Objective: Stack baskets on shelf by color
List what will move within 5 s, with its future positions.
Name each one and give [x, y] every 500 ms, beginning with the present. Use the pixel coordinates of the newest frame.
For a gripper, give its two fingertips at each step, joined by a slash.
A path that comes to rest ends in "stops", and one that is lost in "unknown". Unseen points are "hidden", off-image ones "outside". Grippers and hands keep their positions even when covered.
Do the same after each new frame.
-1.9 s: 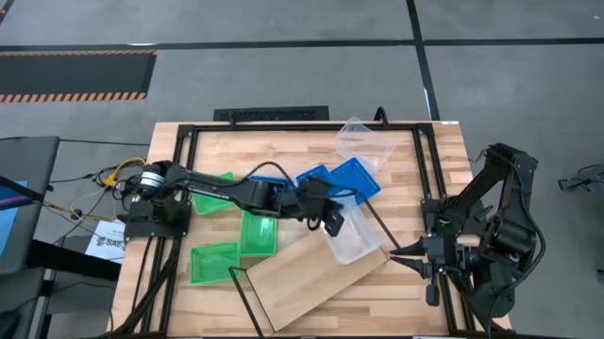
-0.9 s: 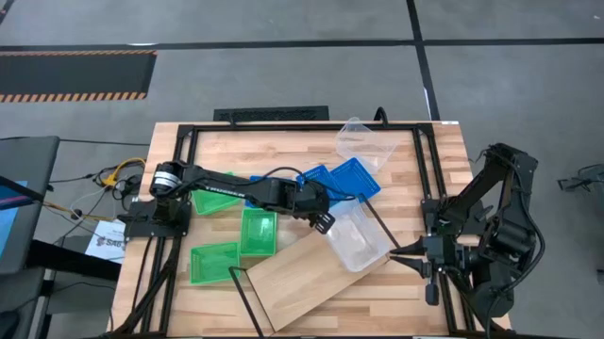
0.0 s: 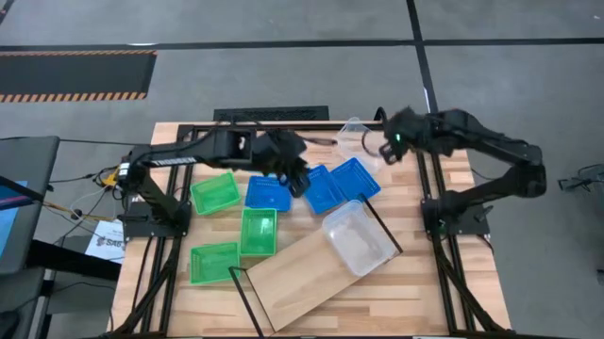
clear plastic container: [365, 147] [365, 147] [365, 147] [363, 147] [359, 133] [354, 107] [342, 112] [331, 116] [327, 116] [331, 112] [349, 171]
blue plastic basket: [355, 182] [355, 182] [355, 182] [365, 184] [379, 186] stops
robot's left gripper: [308, 163]/[312, 169] [302, 144]/[308, 153] [301, 139]/[307, 148] [301, 139]/[307, 148] [310, 131]/[314, 142] [329, 135]/[331, 147] [334, 135]/[335, 149] [329, 134]/[330, 147] [328, 138]/[328, 139] [329, 136]/[329, 137] [332, 199]/[332, 199]
robot's right gripper: [394, 142]/[407, 133] [386, 143]/[400, 143] [382, 153]/[395, 155] [380, 158]/[383, 158] [383, 131]/[383, 131] [377, 107]/[377, 107] [364, 110]/[364, 110] [353, 112]/[353, 112] [352, 109]/[353, 109] [383, 83]/[393, 78] [438, 87]/[448, 82]

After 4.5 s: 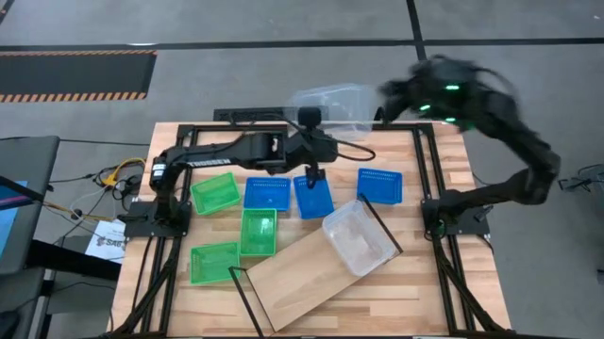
clear plastic container: [331, 112] [349, 171] [354, 198] [359, 225] [361, 241] stops
robot's left gripper: [329, 136]/[329, 137] [332, 199]/[332, 199] [344, 248]/[344, 248] [344, 253]/[344, 253] [340, 251]/[340, 251] [337, 255]/[337, 255] stops
robot's right gripper: [383, 83]/[393, 78] [438, 87]/[448, 82] [442, 104]/[451, 99] [440, 112]/[449, 107] stops

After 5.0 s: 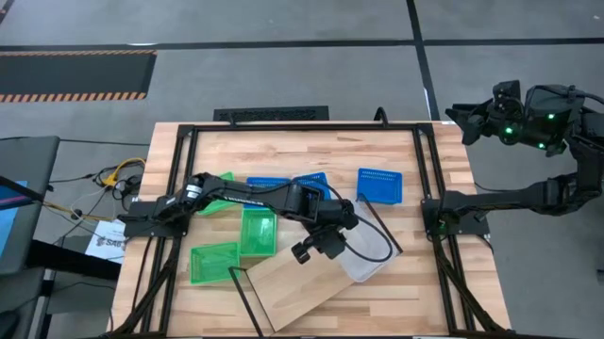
robot's left gripper: [335, 253]/[335, 253] [335, 256]/[334, 256] [336, 254]/[333, 256] [337, 255]/[332, 258] [335, 259]/[333, 260] [347, 243]/[338, 252] [311, 276]/[310, 276] [324, 258]/[324, 258] [330, 261]/[330, 261] [327, 250]/[327, 250] [293, 176]/[295, 184]
robot's right gripper: [441, 111]/[448, 107] [441, 111]/[448, 106] [441, 111]/[449, 106] [441, 111]/[448, 107] [441, 111]/[448, 107] [440, 112]/[448, 107] [440, 113]/[448, 107] [440, 114]/[447, 107] [438, 124]/[446, 117] [412, 152]/[420, 144] [383, 170]/[391, 161]

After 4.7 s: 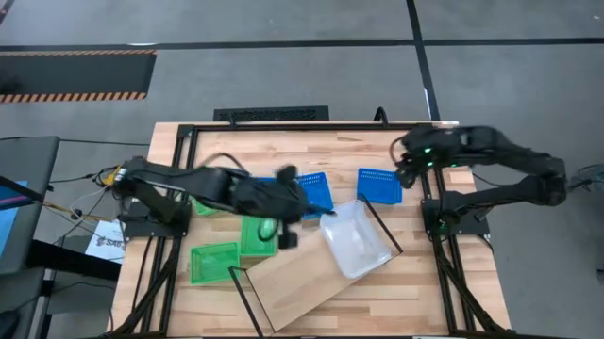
blue plastic basket: [379, 186] [379, 186] [379, 186] [379, 186] [379, 187] [374, 152] [359, 141] [333, 155] [320, 167] [316, 169] [314, 170]
robot's left gripper: [317, 212]/[317, 213] [287, 169]/[291, 181] [286, 162]/[290, 176] [287, 146]/[293, 159] [287, 146]/[293, 158] [285, 141]/[292, 153] [287, 125]/[295, 134] [299, 140]/[307, 149] [305, 152]/[313, 161] [303, 158]/[305, 160] [300, 166]/[300, 166]
robot's right gripper: [393, 165]/[400, 156] [382, 170]/[390, 161] [381, 175]/[391, 168] [393, 183]/[405, 181] [397, 183]/[400, 183] [392, 147]/[392, 147] [376, 119]/[377, 119] [347, 137]/[348, 137] [332, 144]/[333, 143] [330, 147]/[331, 146] [333, 148]/[339, 141]

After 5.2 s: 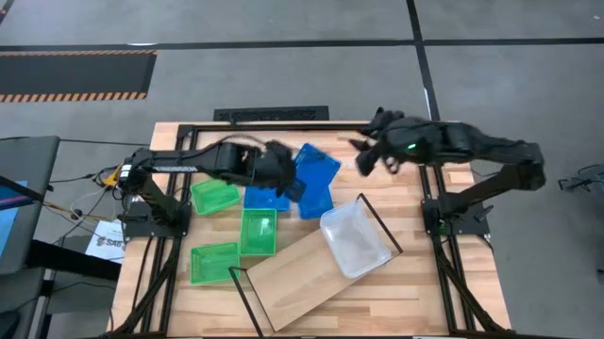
blue plastic basket: [313, 170] [295, 213] [297, 248] [308, 254] [320, 256] [321, 261] [319, 264] stops
robot's left gripper: [291, 176]/[291, 176] [273, 222]/[274, 222] [283, 261]/[283, 261] [296, 272]/[297, 271] [311, 272]/[315, 271] [307, 273]/[311, 272] [300, 282]/[313, 280] [300, 263]/[312, 262] [301, 258]/[313, 257] stops
robot's right gripper: [347, 142]/[356, 132] [373, 150]/[380, 141] [367, 166]/[373, 156] [368, 171]/[373, 162] [369, 177]/[373, 168] [369, 177]/[373, 168] [384, 179]/[390, 172] [389, 193]/[395, 188] [380, 200]/[384, 197] [367, 206]/[370, 203] [361, 215]/[364, 211]

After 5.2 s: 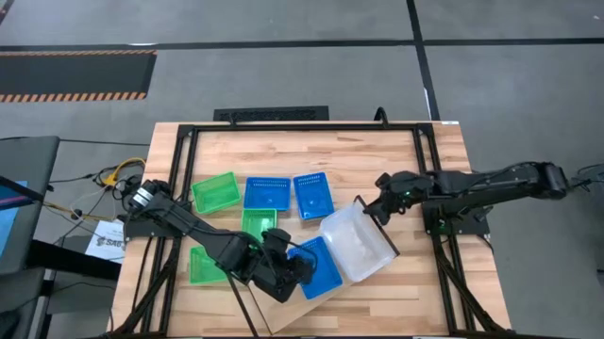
blue plastic basket: [267, 194] [267, 194] [267, 194] [267, 194] [267, 194] [267, 194] [267, 194] [267, 194] [267, 194] [265, 194] [281, 186]
robot's left gripper: [294, 262]/[306, 265] [280, 256]/[292, 263] [268, 211]/[279, 217] [259, 184]/[271, 189] [234, 151]/[247, 154] [260, 174]/[265, 185] [275, 192]/[281, 202] [285, 188]/[294, 195] [283, 192]/[293, 198] [280, 199]/[288, 202] [287, 197]/[287, 197]
robot's right gripper: [362, 212]/[364, 208] [372, 193]/[372, 189] [350, 250]/[348, 243] [351, 265]/[350, 256] [352, 235]/[353, 226] [354, 231]/[356, 223] [356, 235]/[358, 227] [361, 238]/[363, 230] [363, 238]/[365, 230] stops

